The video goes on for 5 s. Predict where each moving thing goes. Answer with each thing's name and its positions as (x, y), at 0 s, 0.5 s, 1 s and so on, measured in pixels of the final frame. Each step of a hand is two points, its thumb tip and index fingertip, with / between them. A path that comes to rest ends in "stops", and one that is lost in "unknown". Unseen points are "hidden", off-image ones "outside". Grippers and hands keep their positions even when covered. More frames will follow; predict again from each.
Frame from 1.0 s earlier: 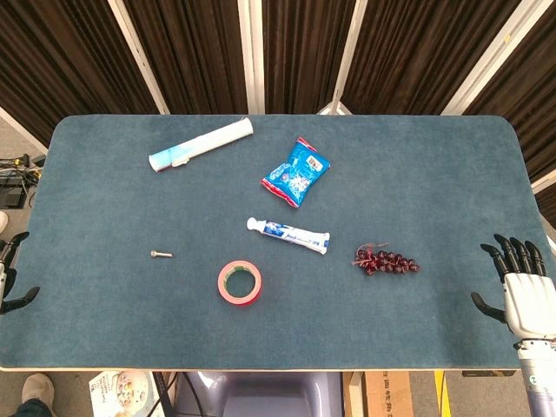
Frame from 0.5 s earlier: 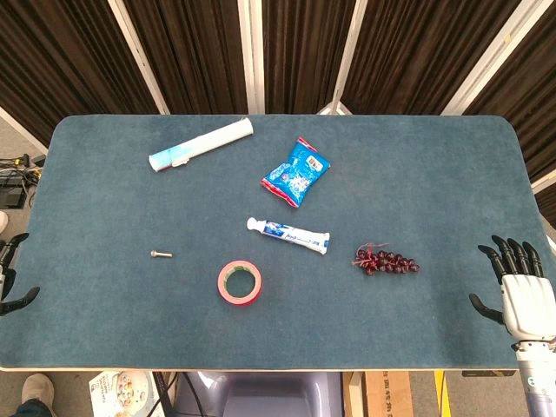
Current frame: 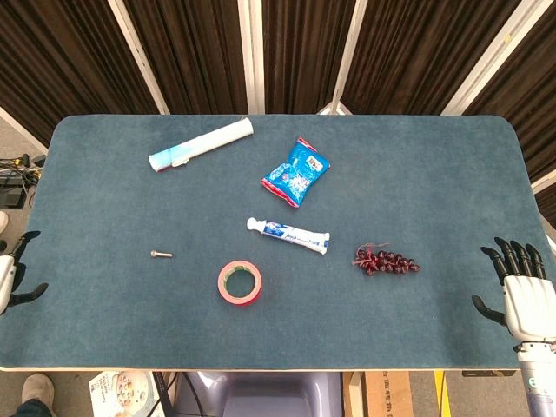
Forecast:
left robot hand: (47, 284)/(39, 232) (86, 260)/(90, 222) (134, 257)/(141, 228) (158, 262)/(163, 239) (166, 262)/(170, 245) (168, 261)/(170, 249) (168, 259)/(170, 252) (169, 256)/(170, 250) (168, 254)/(169, 247) stops

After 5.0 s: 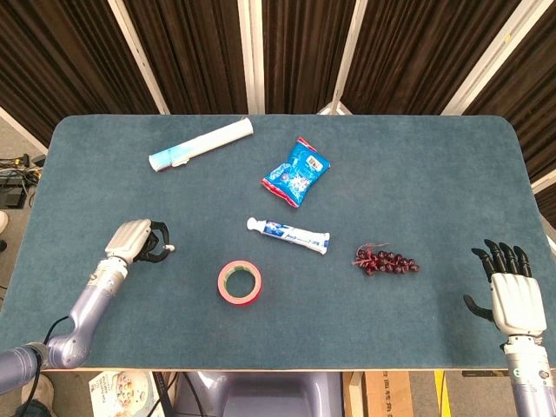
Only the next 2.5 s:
left robot hand: (168, 251)/(167, 244) (169, 249)/(168, 242) (173, 250)/(172, 237) (176, 252)/(180, 223) (141, 246)/(140, 206) (62, 276)/(45, 223)

